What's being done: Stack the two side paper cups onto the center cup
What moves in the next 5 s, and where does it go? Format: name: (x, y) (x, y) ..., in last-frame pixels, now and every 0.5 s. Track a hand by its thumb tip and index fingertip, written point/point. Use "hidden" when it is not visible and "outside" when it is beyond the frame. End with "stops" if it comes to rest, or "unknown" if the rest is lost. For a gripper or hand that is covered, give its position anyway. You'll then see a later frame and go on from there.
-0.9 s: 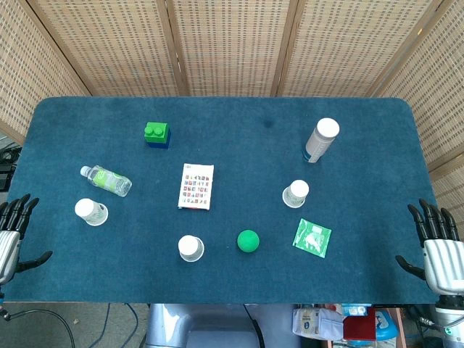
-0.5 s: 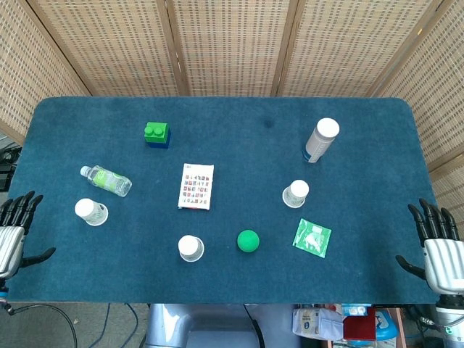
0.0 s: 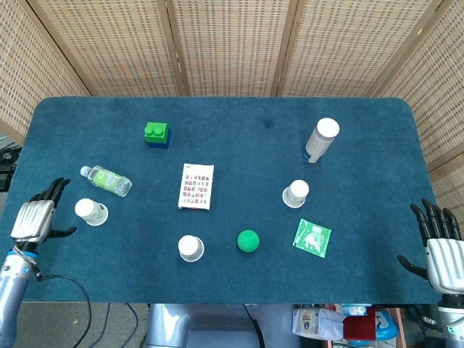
white paper cup: (91, 212) (91, 212) (92, 209) (91, 205) (124, 218) (162, 237) (179, 243) (182, 244) (187, 246) stops
left robot hand: (76, 228)/(70, 181) (88, 223)/(86, 193) (88, 219)/(86, 194) (87, 214)/(84, 191) (113, 229)/(121, 203) (150, 246)/(164, 222) (168, 249)/(183, 226) (172, 250)/(187, 228) (173, 252)/(195, 220) (150, 239)/(166, 194) (78, 226)/(68, 176)
right robot hand: (398, 257)/(412, 205) (399, 256)/(414, 204) (400, 256)/(414, 204) (399, 257)/(413, 204) (400, 256)/(415, 204) (401, 255)/(416, 204) (403, 254)/(419, 203) (404, 254)/(421, 202) (404, 254)/(421, 202) (402, 253)/(418, 202) (359, 233)/(360, 181)

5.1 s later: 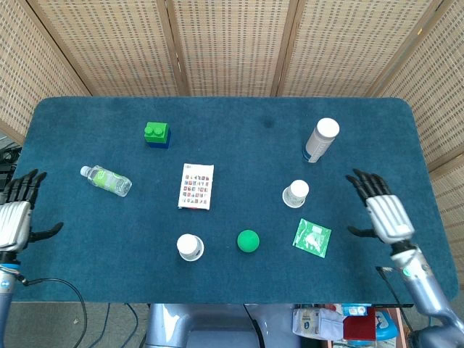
white paper cup: (296, 194) (296, 194) (296, 194) (292, 193) (274, 199) (231, 231) (198, 244) (188, 245) stops
left robot hand: (62, 223)/(46, 173) (52, 226)/(34, 172) (56, 226)/(40, 173) (57, 227)/(42, 173) (60, 229)/(46, 175) (61, 230)/(48, 175) (62, 231)/(48, 178) (61, 231)/(47, 177) (60, 231)/(46, 177) stops
right robot hand: (348, 228)/(346, 176) (308, 213)/(300, 170) (298, 206)/(293, 174) (295, 201)/(295, 178) (279, 208)/(276, 183) (242, 240)/(227, 213) (207, 253)/(190, 228) (197, 252)/(179, 227) (197, 252)/(177, 228) (194, 253)/(173, 229) (211, 241)/(186, 212)

